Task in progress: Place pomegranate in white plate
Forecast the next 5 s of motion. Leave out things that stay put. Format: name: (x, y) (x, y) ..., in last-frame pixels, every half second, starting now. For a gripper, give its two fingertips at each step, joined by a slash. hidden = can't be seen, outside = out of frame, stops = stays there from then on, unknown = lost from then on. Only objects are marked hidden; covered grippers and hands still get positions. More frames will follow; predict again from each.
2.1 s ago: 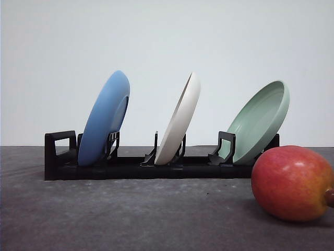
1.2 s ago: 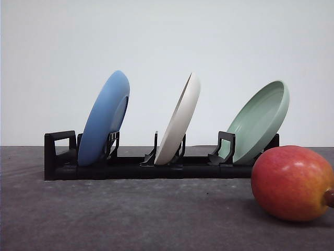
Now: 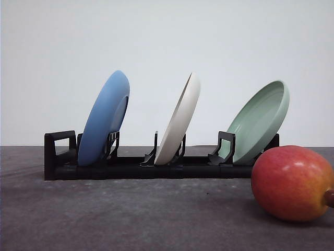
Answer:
white plate: (178, 119) (178, 119) (178, 119) (178, 119) (179, 119) (181, 118) (184, 87) (137, 36) (86, 78) (88, 157) (102, 198)
robot's left gripper: outside (113, 5)/outside (174, 69)/(203, 50) (192, 92)/(221, 78) (206, 102)/(221, 96) (216, 99)/(216, 99) (215, 48)/(215, 48) outside (125, 72)/(125, 72) (136, 178)/(136, 178) (165, 226)/(165, 226)

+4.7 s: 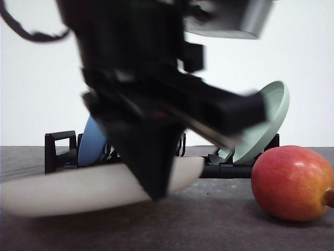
white plate: (101, 186) (103, 208) (103, 212) stops
red pomegranate: (294, 184) (294, 184) (294, 184) (294, 184) (294, 184) (294, 184) (248, 154) (185, 113) (119, 145) (101, 174) (100, 179)
robot's left gripper: (160, 210)/(160, 210) (156, 210)/(175, 244) (139, 178)/(177, 226) (102, 1)/outside outside outside outside outside outside stops
robot's right gripper: outside outside outside outside/(315, 33) (265, 126)/(306, 143) (271, 211)/(314, 217) (280, 209)/(313, 211) (160, 122)/(193, 131) (70, 173)/(114, 176) (61, 203)/(123, 201) (71, 150)/(129, 161)

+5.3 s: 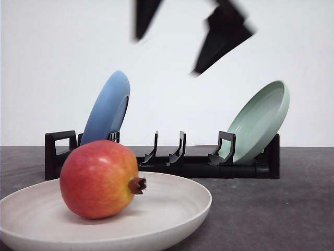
robot's right gripper: (144, 41)/(189, 68) outside outside outside outside stops

